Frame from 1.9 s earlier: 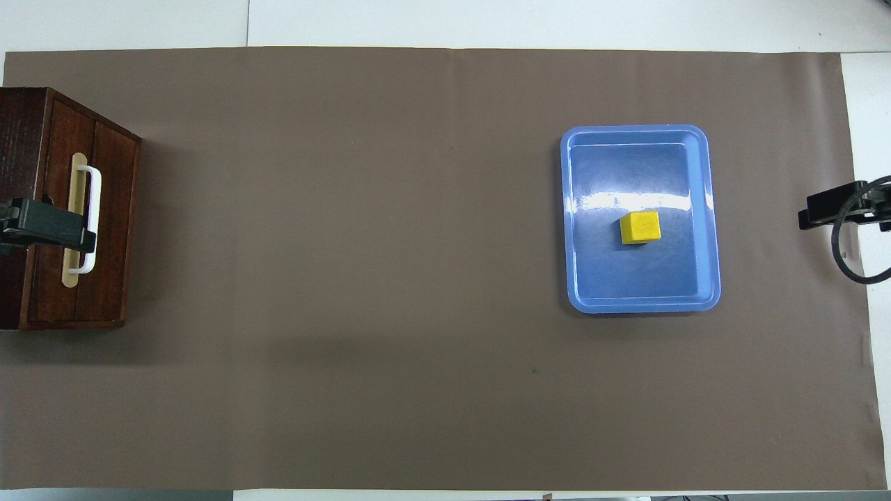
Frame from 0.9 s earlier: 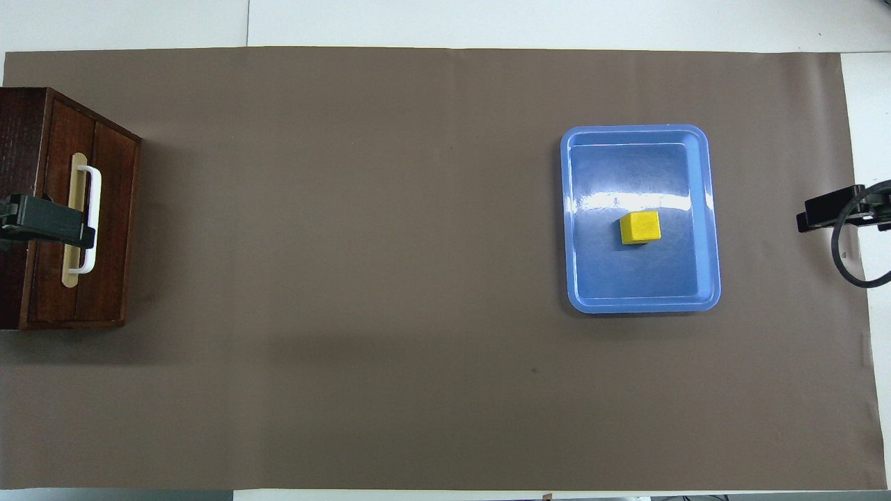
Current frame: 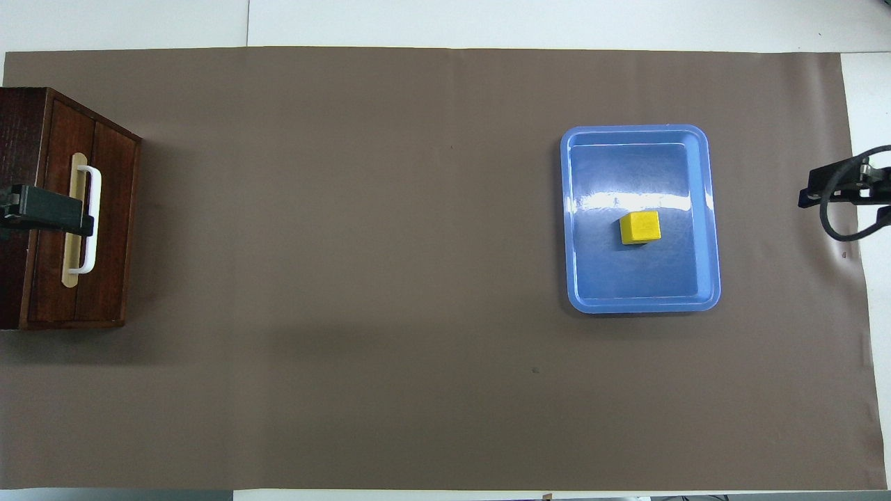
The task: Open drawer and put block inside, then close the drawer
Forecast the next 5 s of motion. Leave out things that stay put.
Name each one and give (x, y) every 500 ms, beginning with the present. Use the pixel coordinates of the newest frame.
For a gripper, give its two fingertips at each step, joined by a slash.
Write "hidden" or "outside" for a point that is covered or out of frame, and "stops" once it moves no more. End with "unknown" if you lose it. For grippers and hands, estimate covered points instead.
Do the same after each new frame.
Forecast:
wooden drawer with white handle: (61, 212) (61, 212) (61, 212) (61, 212) (61, 212) (61, 212) (62, 212) (68, 212) (77, 212) (91, 212) (97, 212)
robot's left gripper: (84, 226)/(5, 230) (89, 233)/(4, 232) (117, 227)/(32, 222) (146, 228)/(71, 219) (146, 236)/(77, 229) (155, 232)/(90, 223) (140, 226)/(75, 216) (153, 222)/(90, 210) (190, 217)/(129, 203) (225, 220)/(166, 207) (241, 222)/(182, 210)
robot's right gripper: (879, 216)/(806, 198) (835, 210)/(788, 161) (739, 194)/(729, 135) (698, 201)/(701, 146) (692, 225)/(691, 173) (679, 241)/(674, 191) (668, 246)/(664, 197) (664, 250)/(659, 203) (656, 243)/(654, 196) (644, 240)/(642, 193) (642, 245)/(640, 200)

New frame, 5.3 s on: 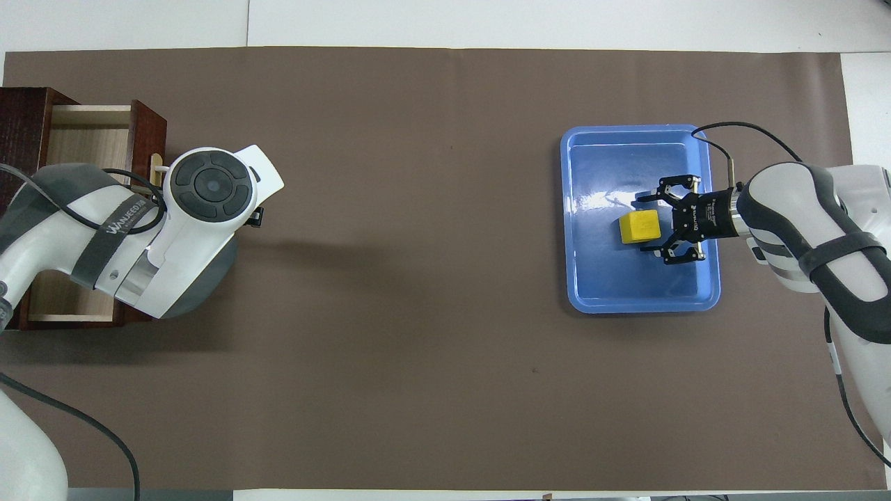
yellow block: (640, 227) (640, 225) (647, 216) (652, 200) (621, 187) (585, 185) (557, 189) (540, 192) (519, 189) (497, 184) (493, 182)
robot's left gripper: (236, 216)/(176, 205) (226, 199)/(164, 189) (226, 206)/(165, 197) (217, 204)/(156, 195) (229, 209)/(170, 201) (255, 204)/(197, 200) (260, 196)/(199, 196) (277, 171)/(222, 204) (329, 135)/(321, 196) (398, 148)/(407, 206) (443, 150)/(453, 204)
robot's right gripper: (642, 246)/(639, 201) (640, 236)/(638, 208) (646, 233)/(645, 205) (656, 216)/(654, 187) (619, 204)/(618, 175) (578, 201)/(577, 171) (561, 207)/(559, 177) (546, 210)/(543, 180) (523, 206)/(520, 176) (498, 200)/(495, 170) (500, 200)/(496, 170)

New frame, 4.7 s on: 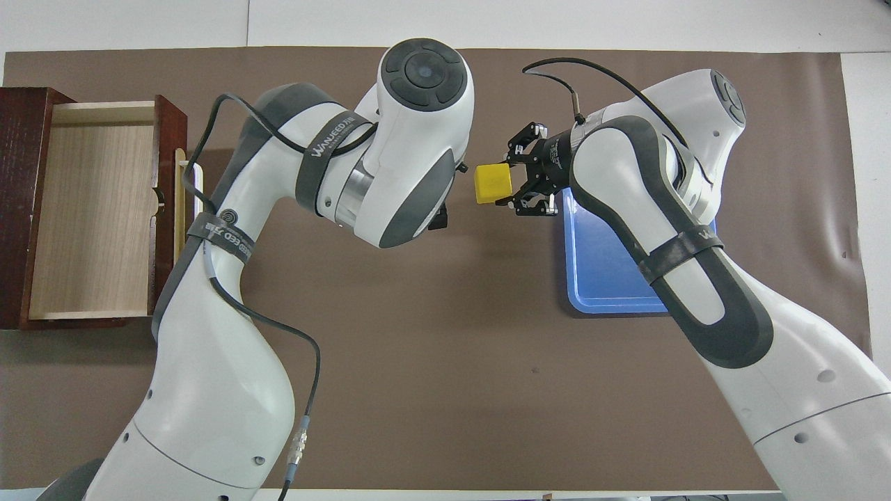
yellow block: (493, 182) (493, 182) hidden hidden hidden hidden hidden hidden (386, 158) (195, 149) (102, 170)
robot's left gripper: (423, 156)/(432, 211) (449, 150)/(459, 204) (469, 161)/(478, 216) (474, 149)/(486, 204) (480, 160)/(490, 213) (479, 170)/(486, 203) (479, 171)/(485, 203) (474, 167)/(481, 199) (370, 141)/(375, 178) (183, 120)/(182, 161) (68, 147)/(63, 186)
robot's right gripper: (500, 200)/(496, 170) (500, 200)/(496, 170) (500, 201)/(496, 170) (500, 201)/(496, 170) (500, 200)/(497, 170) (499, 203)/(496, 173) (499, 204)/(495, 174) (543, 200)/(540, 150) (640, 197)/(620, 145) (729, 194)/(680, 152) (815, 214)/(744, 192)

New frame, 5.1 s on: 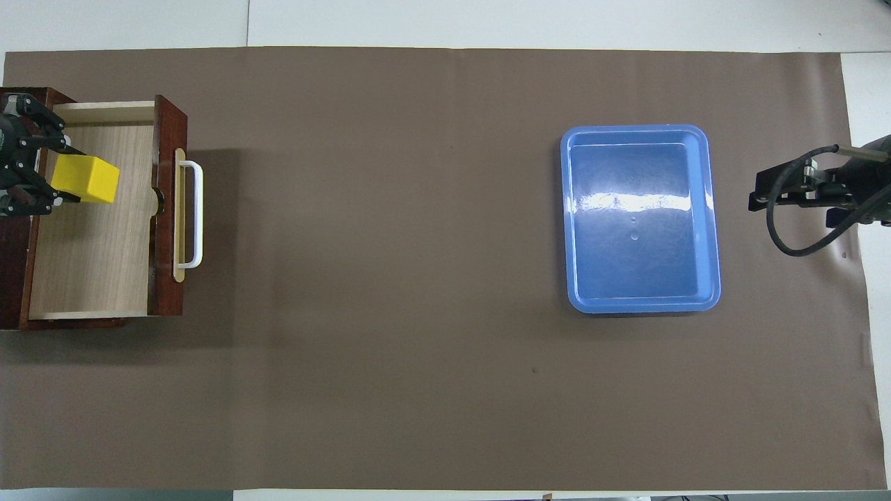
yellow block: (85, 178) (98, 209) (117, 226) (123, 231) (123, 231) (123, 231) hidden (123, 231) (120, 231) (99, 231) hidden
wooden drawer with white handle: (109, 209) (109, 209) (109, 209) (109, 209) (109, 209) (109, 209) (109, 209) (109, 209) (108, 210) (99, 210) (75, 210)
robot's left gripper: (76, 159)/(71, 196) (92, 191)/(88, 226) (108, 206)/(106, 240) (112, 212)/(110, 246) (91, 182)/(88, 241) (168, 167)/(167, 232) (210, 184)/(217, 243) (185, 182)/(191, 239) (179, 185)/(175, 241) (158, 185)/(155, 241) (95, 183)/(92, 240)
robot's right gripper: (828, 218)/(756, 203) (837, 222)/(764, 210) (850, 214)/(776, 209) stops

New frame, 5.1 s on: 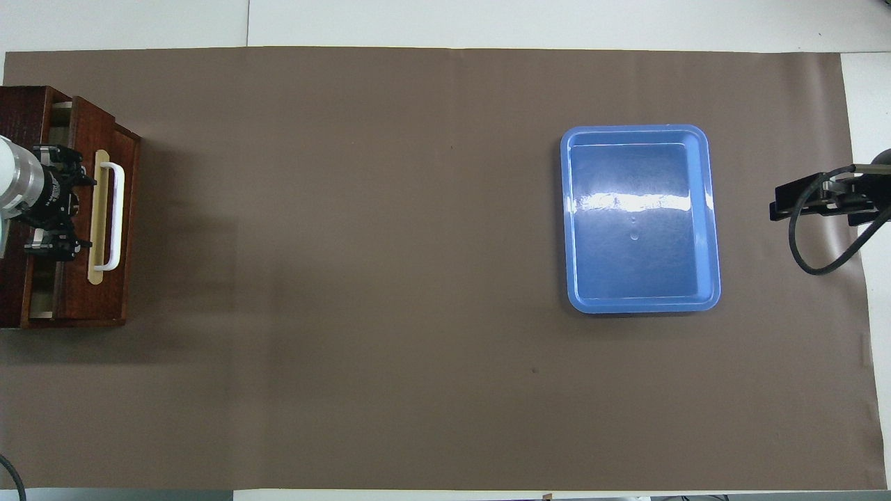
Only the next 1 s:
robot's left gripper: (84, 183)/(81, 241) (59, 185)/(56, 243) (57, 192)/(20, 250)

